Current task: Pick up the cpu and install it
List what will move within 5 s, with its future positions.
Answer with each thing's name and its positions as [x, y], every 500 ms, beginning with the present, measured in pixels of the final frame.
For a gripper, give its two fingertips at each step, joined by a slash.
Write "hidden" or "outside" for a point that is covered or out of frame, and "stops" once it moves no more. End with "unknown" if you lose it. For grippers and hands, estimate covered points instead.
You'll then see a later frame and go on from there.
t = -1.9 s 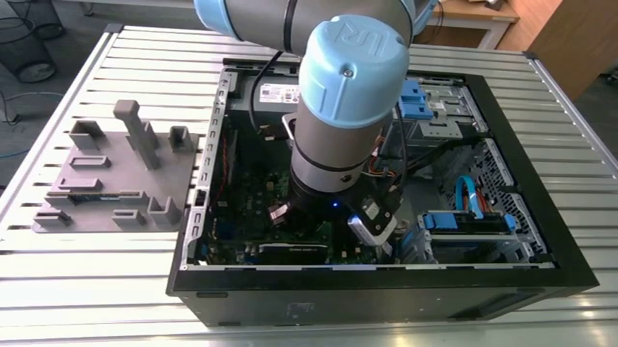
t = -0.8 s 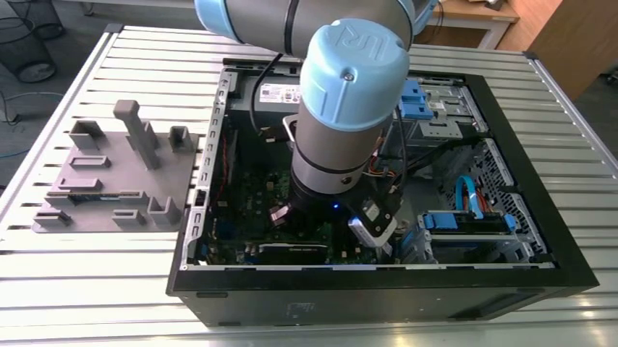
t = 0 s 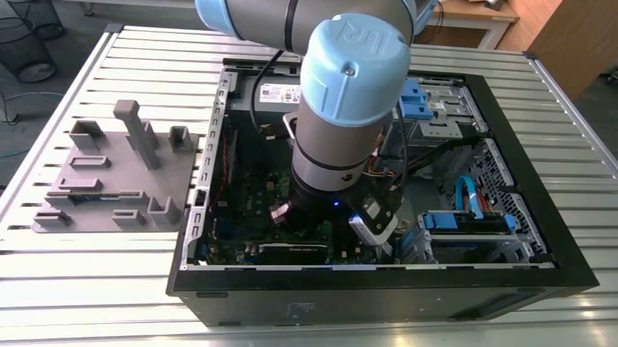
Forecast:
gripper: [312, 234]/[311, 234] [312, 232]/[311, 232] [312, 230]/[311, 230] [312, 229]/[311, 230] [312, 228]/[312, 228] [312, 226]/[312, 227] [312, 225]/[312, 225] [313, 223]/[312, 224] [312, 221]/[312, 222] stops

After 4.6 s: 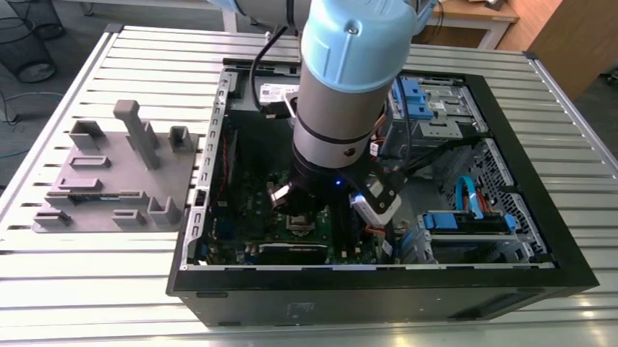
gripper: [312, 219]/[312, 220] [313, 217]/[312, 217] [313, 215]/[312, 215] [313, 212]/[312, 213] [313, 211]/[312, 211] [313, 209]/[312, 209] [313, 206]/[312, 206] [313, 204]/[312, 204] [313, 201]/[312, 201] stops

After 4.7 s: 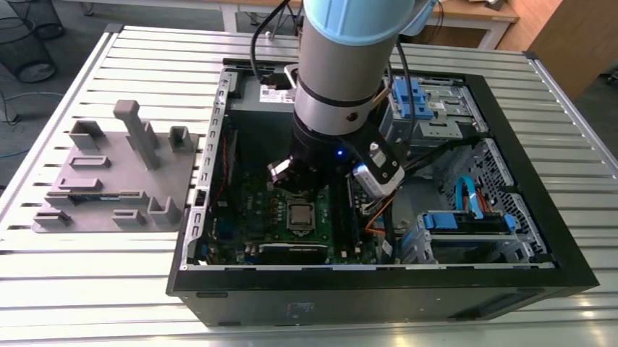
gripper: [313, 199]/[312, 199] [313, 198]/[313, 198] [313, 196]/[313, 196] [314, 195]/[313, 195] [314, 193]/[313, 193] [313, 192]/[313, 192] [313, 190]/[313, 190] [313, 188]/[313, 188] [313, 186]/[313, 186] stops

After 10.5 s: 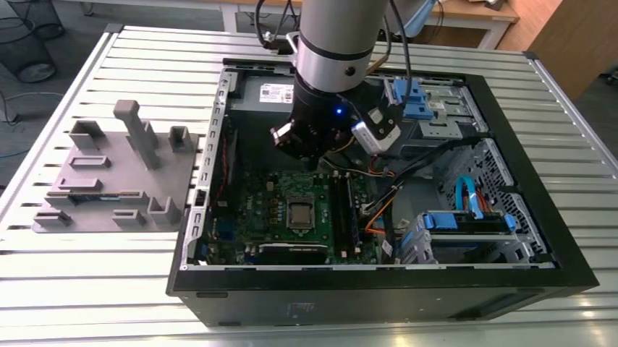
gripper: [313, 167]/[313, 168] [313, 167]/[312, 167] [313, 170]/[313, 170] [313, 175]/[313, 176] [314, 184]/[314, 184] [314, 193]/[314, 193] [315, 196]/[314, 196] [314, 198]/[314, 199] [313, 199]/[313, 199] stops

